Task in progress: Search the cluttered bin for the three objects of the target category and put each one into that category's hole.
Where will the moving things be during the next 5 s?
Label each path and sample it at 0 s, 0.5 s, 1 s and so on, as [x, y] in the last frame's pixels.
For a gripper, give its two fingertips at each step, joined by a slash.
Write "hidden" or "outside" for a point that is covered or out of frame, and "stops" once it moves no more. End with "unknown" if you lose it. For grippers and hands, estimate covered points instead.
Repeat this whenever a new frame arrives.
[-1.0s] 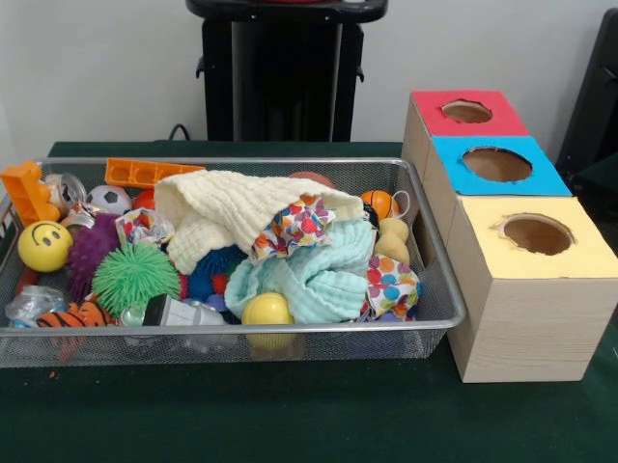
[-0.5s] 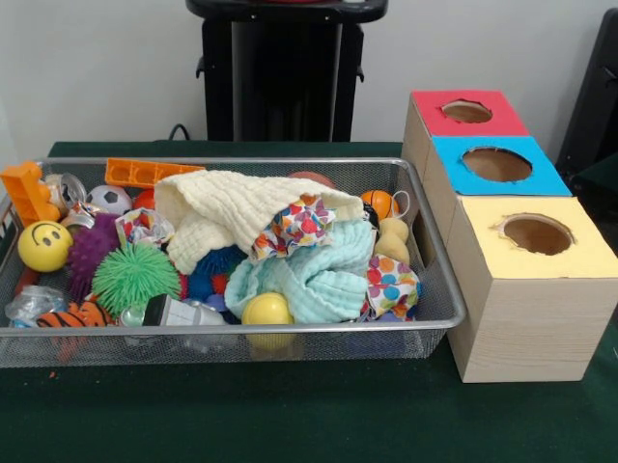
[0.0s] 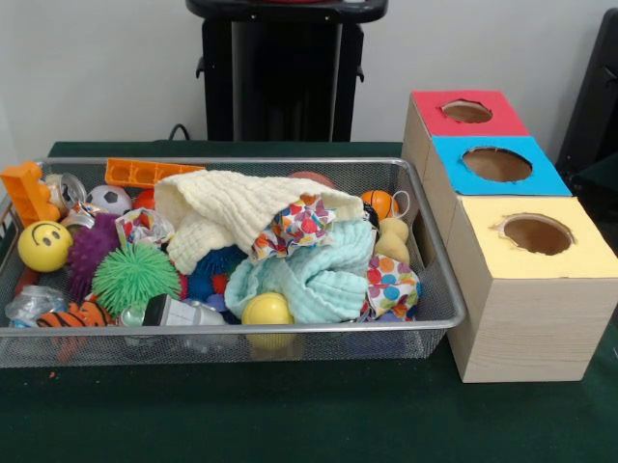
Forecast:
gripper: outside outside outside outside outside outside outside [16, 273]/outside [108, 287]/[70, 280] [148, 294]/[110, 286] [39, 266]/[7, 255]

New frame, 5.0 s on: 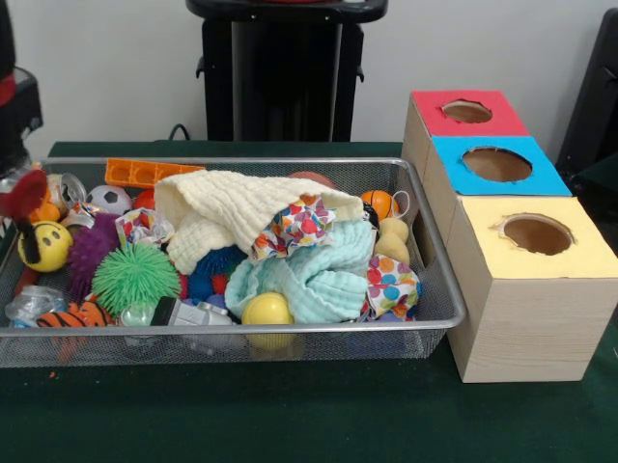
gripper: [19, 260]/outside outside outside [6, 252]/outside [35, 256]/[4, 244] [44, 279]/[14, 269] [43, 296]/[14, 285] [53, 302]/[25, 292] [53, 302]/[24, 291] [47, 295]/[19, 284] [43, 289]/[17, 279]

